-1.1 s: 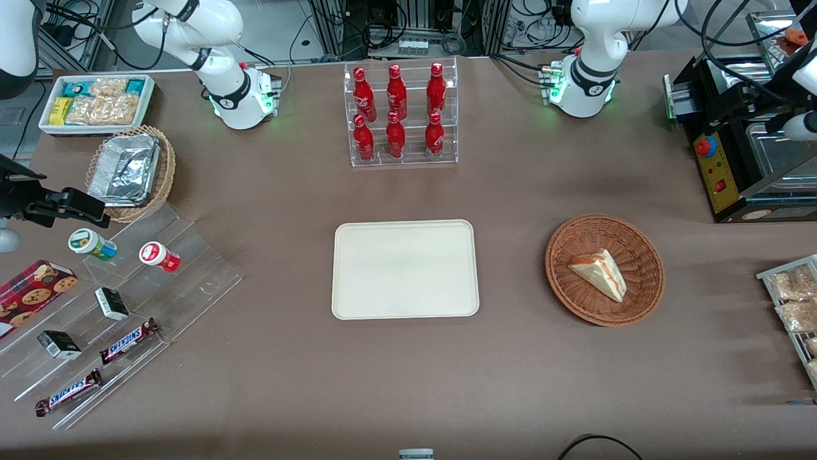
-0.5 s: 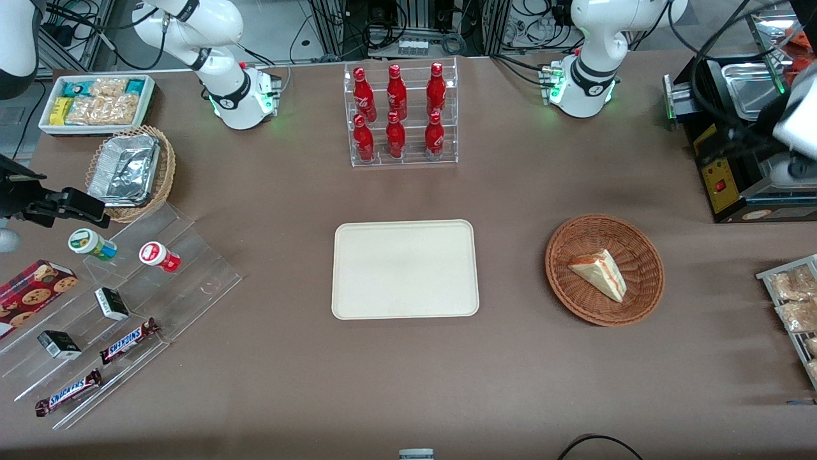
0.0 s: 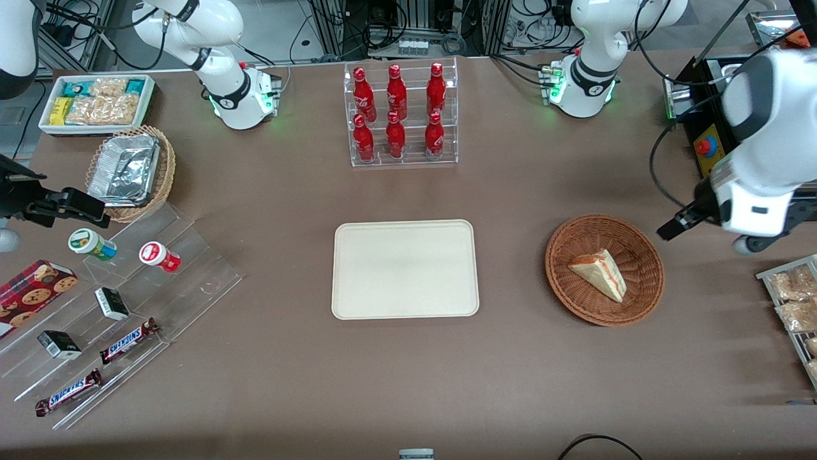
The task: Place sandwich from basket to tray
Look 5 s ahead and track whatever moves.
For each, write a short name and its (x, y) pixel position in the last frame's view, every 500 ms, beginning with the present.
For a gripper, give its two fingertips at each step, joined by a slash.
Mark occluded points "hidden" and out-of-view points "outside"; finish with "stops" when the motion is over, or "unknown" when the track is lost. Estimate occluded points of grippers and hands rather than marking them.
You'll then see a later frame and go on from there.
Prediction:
triangular sandwich: (601, 273) (601, 273) (601, 273) (599, 273) (583, 273) (558, 273) (477, 267) (414, 264) (402, 269) stops
gripper: (663, 235)/(696, 211) (612, 254)/(631, 226) (592, 263)/(613, 237) (594, 271)/(608, 249) (600, 272)/(605, 264) (542, 252)/(546, 248) (436, 237)/(442, 235) (413, 241)/(418, 241) (398, 249)/(403, 248) (394, 251)/(407, 249) (399, 242)/(437, 233)

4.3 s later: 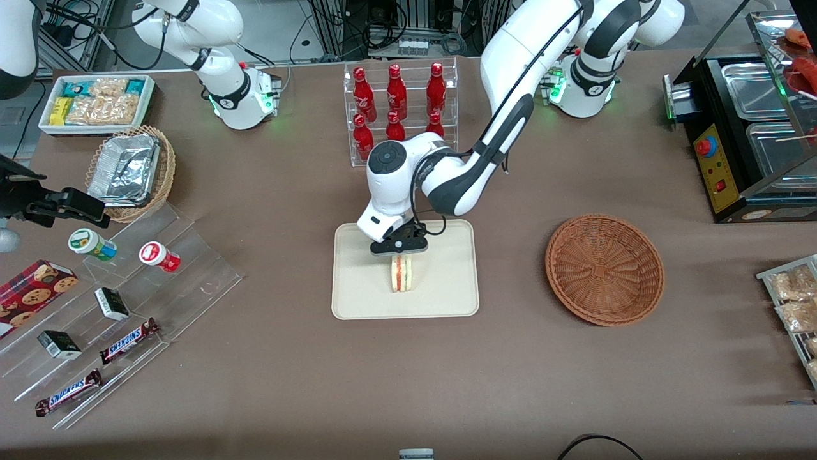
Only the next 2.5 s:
gripper: (398, 250)/(404, 249) (389, 249)/(416, 245) (454, 236)/(496, 221) (542, 206)/(590, 190) (664, 156)/(721, 149) (718, 135)/(777, 132)

